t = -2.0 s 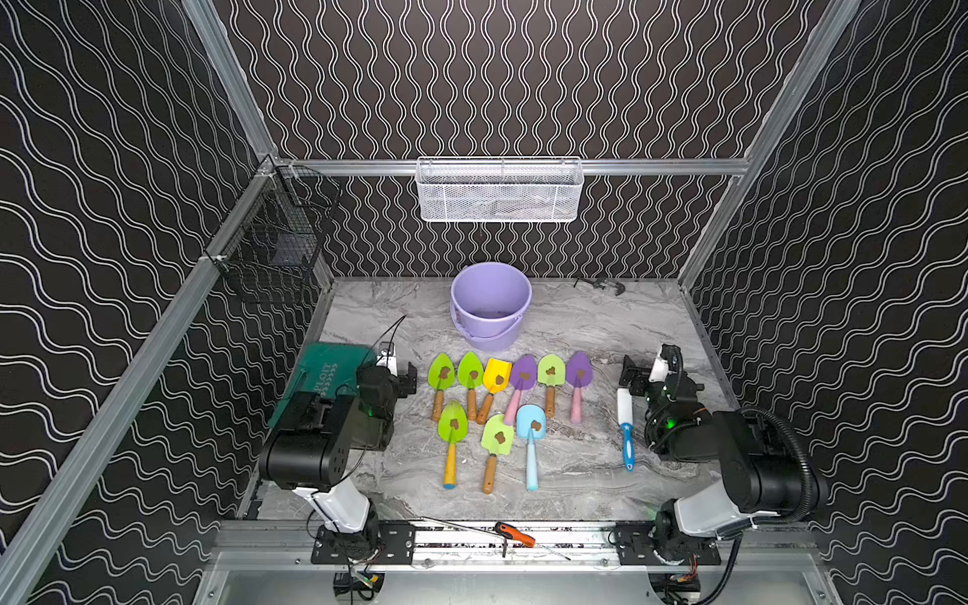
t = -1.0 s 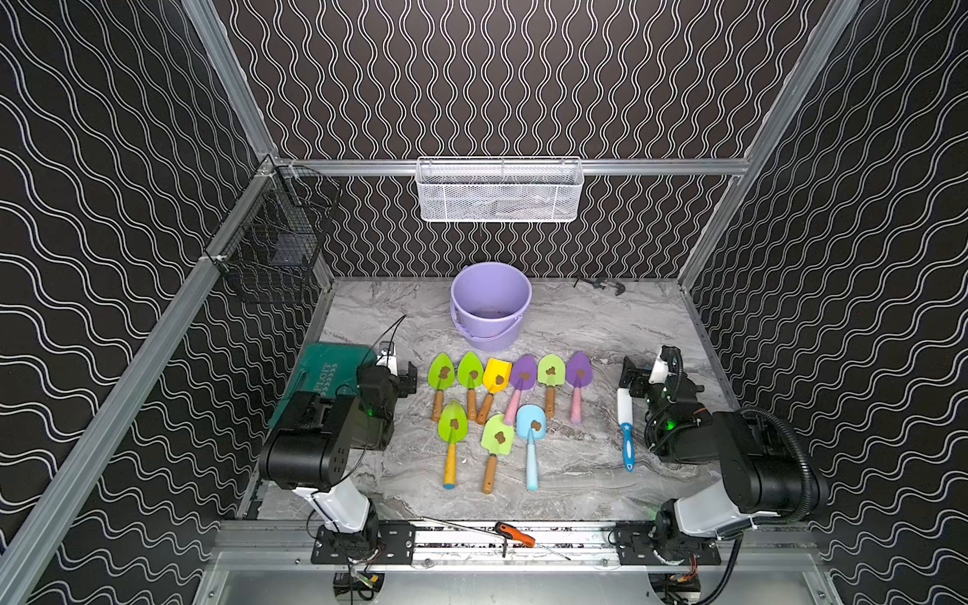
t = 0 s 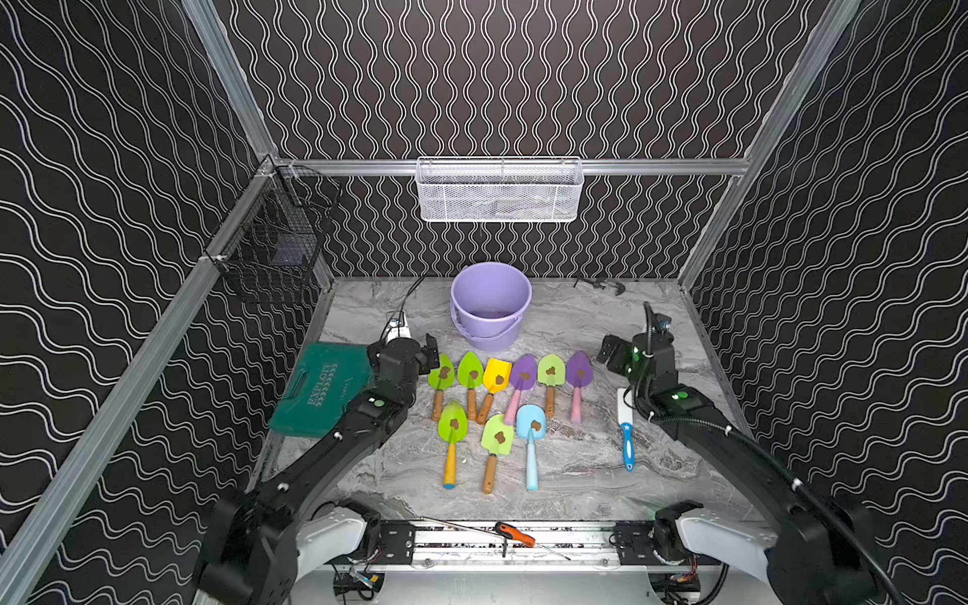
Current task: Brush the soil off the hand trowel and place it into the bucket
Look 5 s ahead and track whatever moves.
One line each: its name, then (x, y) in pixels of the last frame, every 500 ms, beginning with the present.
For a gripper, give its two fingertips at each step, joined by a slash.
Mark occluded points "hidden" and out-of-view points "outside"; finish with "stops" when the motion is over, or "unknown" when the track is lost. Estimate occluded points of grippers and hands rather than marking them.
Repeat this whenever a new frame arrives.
blue and white brush: (626, 427) (626, 427) (625, 427) (620, 427) (619, 420) (566, 395) (539, 406) (523, 413) stops
robot's left gripper: (386, 340)/(427, 336) (422, 377)/(461, 379) (437, 386)/(474, 389) (440, 386)/(475, 389) (455, 386)/(488, 390) (472, 381)/(504, 385) (496, 385)/(527, 390) (502, 391)/(529, 394) (509, 389)/(533, 390) (507, 390)/(528, 389) (516, 388)/(530, 387)
robot's right gripper: (605, 339)/(641, 353) (618, 408)/(639, 421) (619, 426)/(634, 435) (616, 428)/(627, 435) (617, 427)/(621, 429) (561, 403)/(566, 403) (527, 421)/(531, 419) (513, 422)/(517, 420) (518, 418)/(523, 416) stops

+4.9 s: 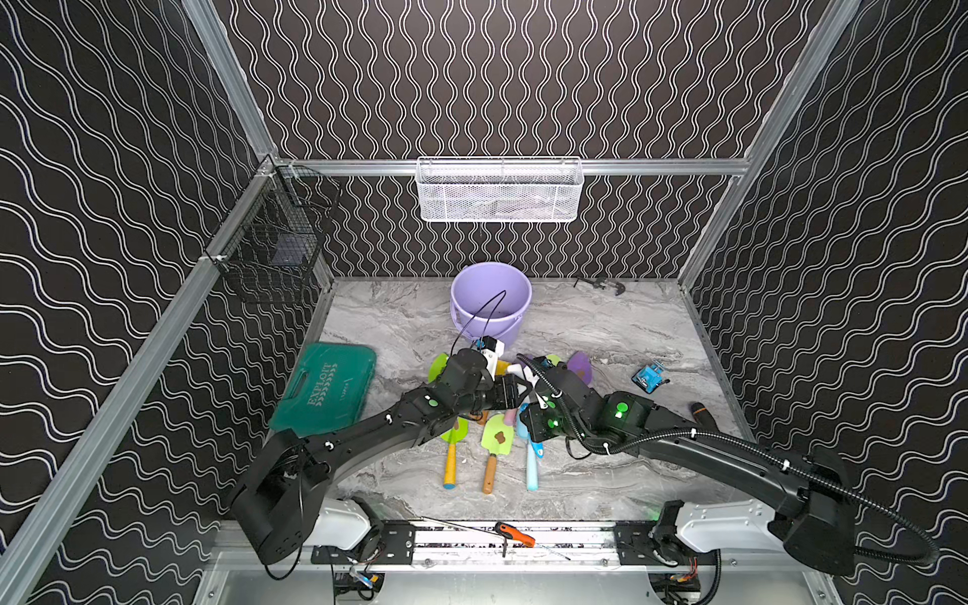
blue and white brush: (526, 410) (520, 414) (516, 414) (507, 411) (499, 407) stops
robot's left gripper: (514, 388)/(530, 387) (514, 391)/(531, 389) (515, 389)/(523, 387) (509, 394)/(513, 393) (496, 388)/(499, 385) stops
robot's right gripper: (521, 417)/(527, 416) (517, 421)/(522, 419) (513, 419)/(518, 418) (507, 410)/(529, 404) (516, 416)/(534, 410) (500, 412)/(515, 406) (498, 416)/(509, 412) (495, 416)/(504, 412) (493, 419)/(502, 415) stops

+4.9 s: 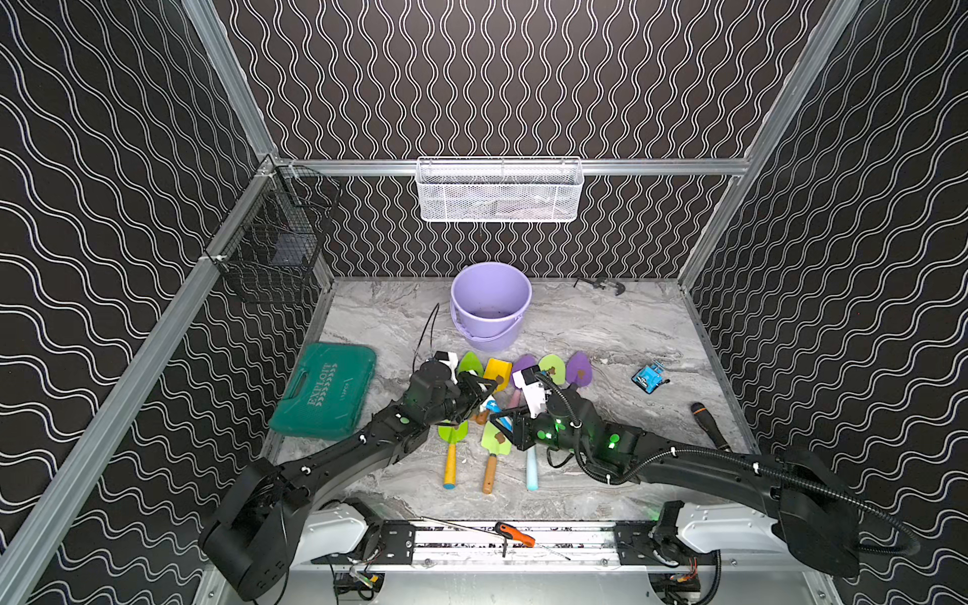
blue and white brush: (495, 407) (497, 408) (517, 399) (528, 402) (527, 401) stops
robot's left gripper: (494, 388)/(497, 384) (491, 392)/(501, 381) (428, 379)/(463, 370) (421, 394)/(445, 390) (425, 397)/(445, 394) (425, 401)/(442, 399) stops
robot's right gripper: (490, 419)/(497, 416) (492, 419)/(498, 417) (517, 413)/(523, 411) (526, 413)/(533, 412) (527, 409)/(534, 408) (524, 413)/(530, 412) stops

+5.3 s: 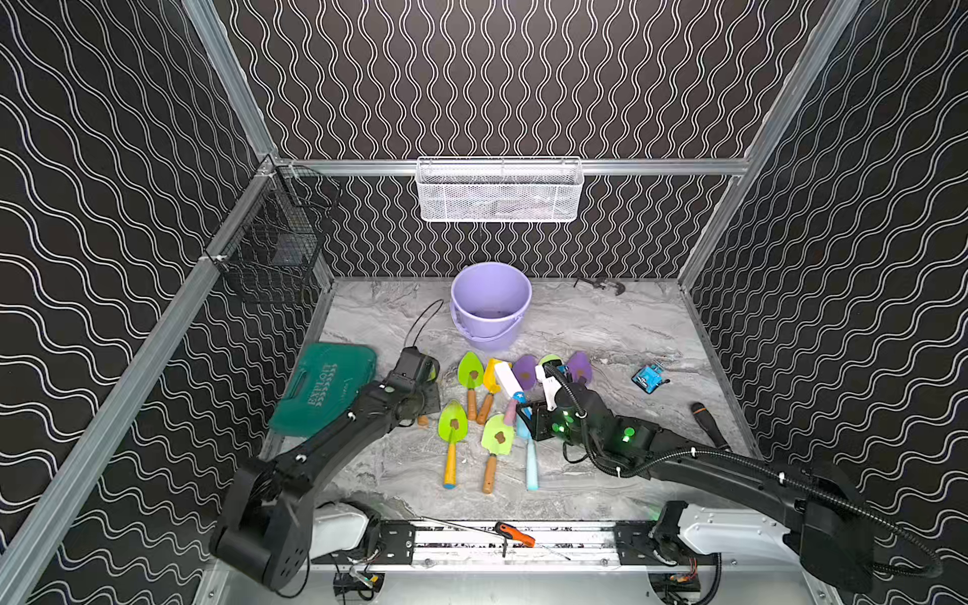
blue and white brush: (519, 398) (497, 402) (477, 406) (480, 386) (505, 372) (535, 383) (527, 386) (503, 387) (495, 393) (491, 401) (486, 397)
green trowel with wooden handle: (428, 389) (434, 386) (435, 391) (437, 393) (443, 392) (454, 385) (456, 377) stops
robot's left gripper: (423, 399)/(430, 398) (429, 394)/(436, 394) (427, 403)/(435, 404) (431, 404)/(438, 406) (435, 407)/(442, 409) (458, 394)/(463, 392) (453, 385)/(454, 381) stops
robot's right gripper: (517, 408)/(524, 407) (500, 417)/(506, 413) (477, 417)/(484, 412) (472, 405)/(479, 401) (497, 397)/(503, 394) (535, 398)/(540, 398) (525, 404)/(528, 405) (499, 407)/(502, 407) (490, 399)/(492, 399) (482, 416)/(484, 417) (487, 395)/(489, 396)

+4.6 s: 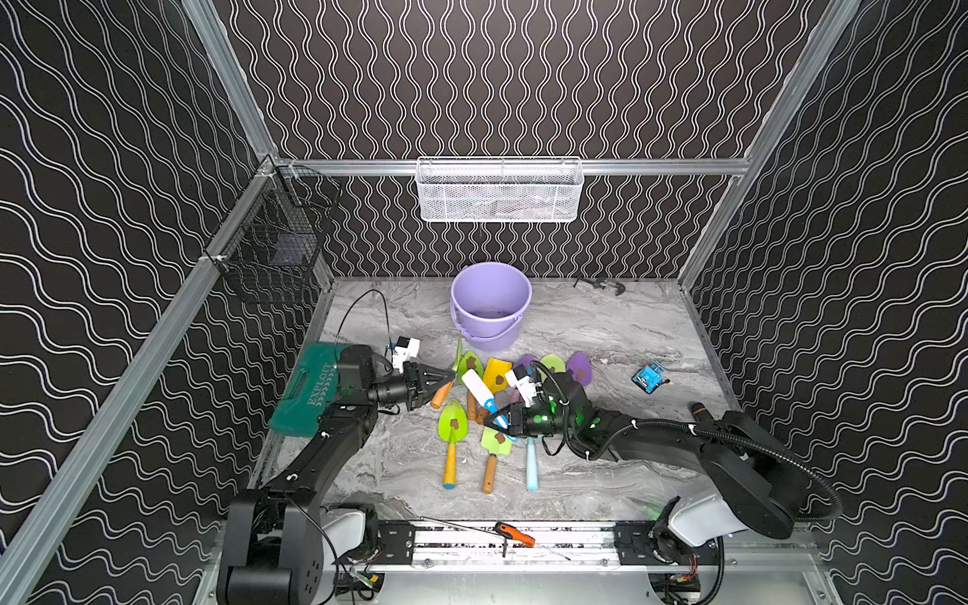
blue and white brush: (490, 402) (486, 396) (481, 389) (489, 387) (493, 379) (494, 378) (496, 381) (496, 383) (480, 391) (480, 390) (505, 374)
green trowel with wooden handle: (452, 375) (451, 370) (451, 365) (452, 370) (452, 374) (451, 370) (448, 362) (446, 365) (448, 366) (450, 357) (451, 330)
robot's left gripper: (453, 381)/(454, 377) (453, 382)/(454, 378) (453, 370)/(453, 366) (453, 375)/(453, 371) (453, 379)/(454, 375) (453, 379)/(453, 375) (453, 379)/(454, 376) (448, 380)/(450, 377) (451, 385)/(452, 381) (452, 370)/(453, 367) (449, 352)/(455, 351)
robot's right gripper: (484, 422)/(486, 422) (486, 395)/(486, 395) (475, 408)/(475, 409) (484, 400)/(484, 401) (488, 396)/(487, 397) (478, 398)/(477, 400) (484, 405)/(484, 407) (489, 398)/(488, 399) (472, 400)/(471, 402) (468, 412)/(468, 413) (496, 395)/(496, 396)

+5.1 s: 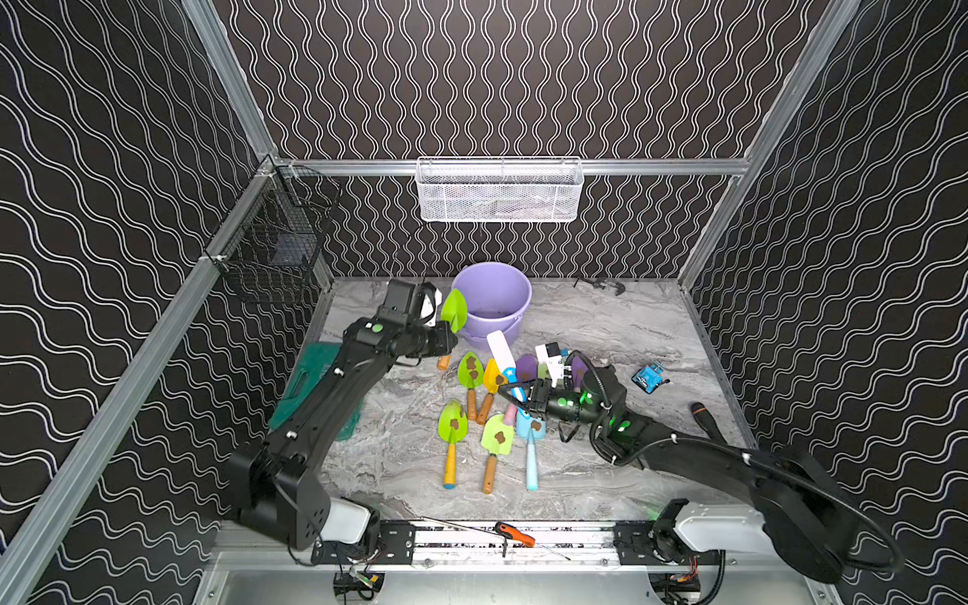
blue and white brush: (510, 371) (526, 377) (529, 379) (528, 379) (511, 386) (504, 387) (499, 388) stops
green trowel with wooden handle: (451, 325) (472, 295) (481, 300) (487, 315) stops
robot's left gripper: (450, 342)/(457, 341) (470, 304)/(477, 305) (467, 298)/(485, 300) (460, 330)/(491, 331) (489, 371)/(511, 367) (507, 368)/(514, 366) (504, 372)/(510, 368) stops
robot's right gripper: (499, 390)/(500, 391) (517, 395)/(519, 396) (522, 398)/(524, 398) (522, 397)/(524, 398) (506, 411)/(507, 412) (496, 407)/(497, 408) (506, 401)/(512, 402) (501, 404)/(518, 399) (497, 403)/(512, 398) (496, 404)/(504, 401) (496, 402)/(502, 399)

